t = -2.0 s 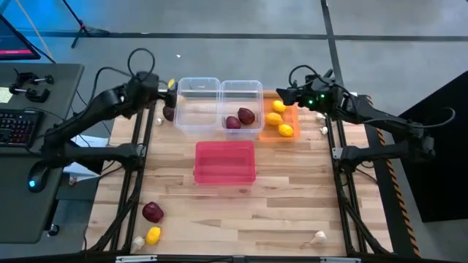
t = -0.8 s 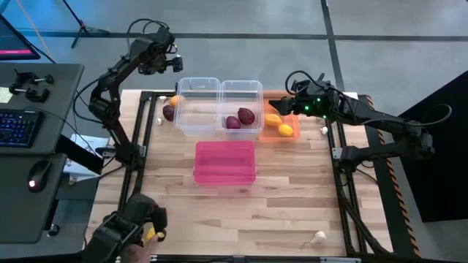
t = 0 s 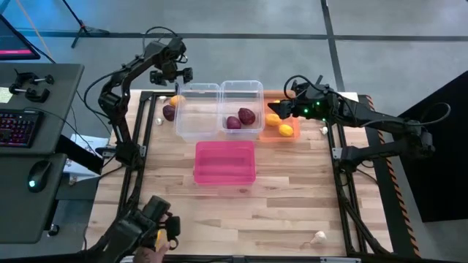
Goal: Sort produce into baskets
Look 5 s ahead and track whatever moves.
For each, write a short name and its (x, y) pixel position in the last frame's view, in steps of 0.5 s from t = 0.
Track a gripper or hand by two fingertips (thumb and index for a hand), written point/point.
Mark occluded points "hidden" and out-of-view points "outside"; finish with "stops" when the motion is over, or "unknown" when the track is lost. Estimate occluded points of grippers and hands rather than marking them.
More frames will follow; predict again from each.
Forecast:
empty clear plastic container: (197, 111) (197, 117) (197, 117) (197, 117) (197, 121) (197, 127) stops
human hand: (167, 243)/(160, 235) (165, 233)/(156, 230) (164, 235)/(155, 231) (164, 236)/(155, 232) (166, 245)/(157, 239) (167, 253)/(158, 244) (163, 247)/(155, 239) (166, 248)/(157, 238) (167, 251)/(159, 239) (167, 254)/(159, 243) (161, 254)/(154, 244)
robot's left gripper: (166, 86)/(183, 85) (166, 87)/(183, 85) (165, 88)/(181, 87) (168, 91)/(184, 90) (166, 98)/(183, 98) (170, 95)/(186, 97) (168, 91)/(183, 94) (169, 94)/(184, 98) (169, 96)/(184, 101) (170, 100)/(183, 107) (170, 103)/(180, 107)
robot's right gripper: (269, 104)/(280, 102) (269, 103)/(281, 101) (269, 102)/(280, 102) (269, 102)/(280, 103) (268, 107)/(278, 106) (271, 99)/(281, 100) (272, 95)/(283, 97) stops

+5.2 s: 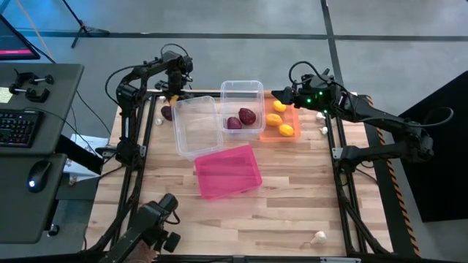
yellow lemon: (176, 101) (212, 95) (248, 90) (272, 88) (277, 92) (272, 102) (269, 105) stops
robot's left gripper: (169, 103)/(176, 106) (173, 63)/(181, 65) (238, 74)/(243, 79) (272, 94)/(276, 101) (273, 91)/(278, 98) (272, 85)/(281, 97) (239, 81)/(249, 94) (205, 121)/(216, 128) (199, 153)/(200, 154) (195, 175)/(195, 175) (197, 159)/(197, 159)
robot's right gripper: (272, 92)/(283, 95) (272, 93)/(283, 95) (282, 62)/(290, 61) (298, 54)/(303, 52) (295, 57)/(301, 55) (295, 57)/(301, 56) (292, 61)/(300, 59) (290, 65)/(300, 63) (285, 77)/(286, 70) (259, 121)/(260, 115) (262, 122)/(262, 122)

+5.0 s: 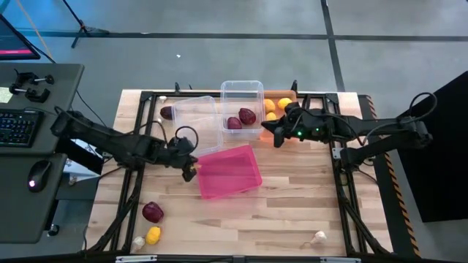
empty clear plastic container: (197, 127) (195, 120) (195, 115) stops
robot's left gripper: (197, 159)/(197, 159) (195, 148)/(195, 148) (192, 163)/(192, 163) (163, 240)/(163, 240) (147, 246)/(151, 254) (154, 239)/(164, 245) (151, 248)/(162, 253) (156, 244)/(168, 249) (148, 235)/(160, 243) (144, 229)/(157, 235) (146, 229)/(158, 234)

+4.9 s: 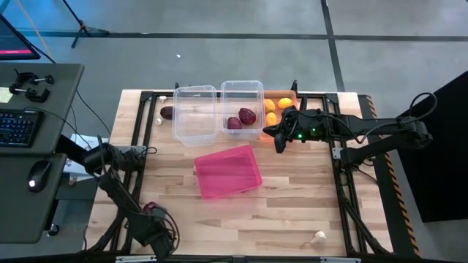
yellow lemon: hidden hidden (198, 178) (250, 125) (276, 112) (274, 127) (272, 133) stops
robot's left gripper: (144, 229)/(156, 234) (150, 238)/(156, 242) (199, 177)/(203, 182) (253, 124)/(257, 129) (280, 110)/(282, 116) (282, 95)/(288, 105) (254, 75)/(261, 87) (217, 124)/(223, 135) (178, 167)/(181, 182) (161, 198)/(156, 216) (154, 204)/(147, 222)
robot's right gripper: (264, 130)/(264, 130) (264, 130)/(264, 130) (265, 125)/(265, 125) (291, 99)/(291, 99) (290, 95)/(290, 95) (290, 94)/(290, 94) (298, 89)/(298, 89) (286, 102)/(286, 102) (268, 120)/(272, 110) (266, 126)/(272, 113) (264, 128)/(270, 115)

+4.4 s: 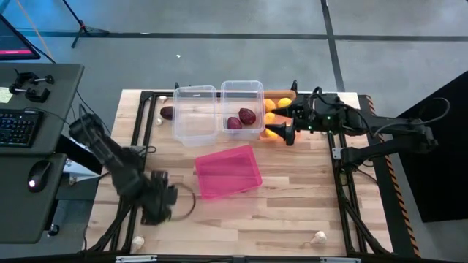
red onion: hidden hidden hidden hidden (202, 111) (231, 103) (240, 107) (242, 113) (247, 128) stops
robot's left gripper: (165, 191)/(162, 209) (154, 208)/(146, 226) (155, 201)/(148, 218) (161, 199)/(157, 212) (197, 119)/(203, 134) (234, 93)/(242, 103) (240, 105)/(249, 113) (240, 102)/(250, 112) (241, 91)/(249, 106) (201, 71)/(212, 86) (203, 71)/(214, 87)
robot's right gripper: (266, 125)/(272, 112) (265, 128)/(271, 115) (261, 130)/(268, 117) (262, 131)/(268, 119) (277, 114)/(282, 102) (274, 112)/(281, 100) (275, 107)/(283, 96) (275, 106)/(283, 96) (276, 107)/(281, 96) (291, 191)/(297, 180) (312, 240)/(326, 228)

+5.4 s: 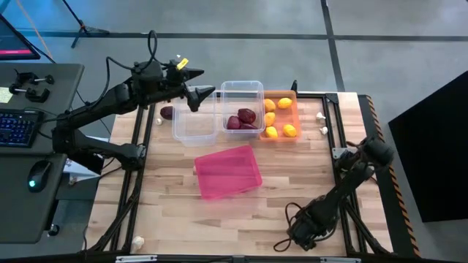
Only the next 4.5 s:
white garlic bulb: (319, 237) hidden hidden hidden (236, 165) (216, 175) (206, 176) stops
robot's left gripper: (203, 72)/(214, 87) (203, 72)/(214, 87) (185, 54)/(196, 71) (164, 53)/(171, 69) (171, 60)/(176, 75) (178, 75)/(180, 91) (188, 153)/(192, 168) (150, 211)/(162, 227) (135, 230)/(146, 247) (129, 234)/(138, 253)
robot's right gripper: (316, 246)/(329, 233) (313, 247)/(324, 235) (317, 229)/(320, 224) (265, 169)/(268, 164) (237, 167)/(239, 159) (242, 162)/(244, 147) (274, 166)/(281, 154) (273, 181)/(278, 168) stops

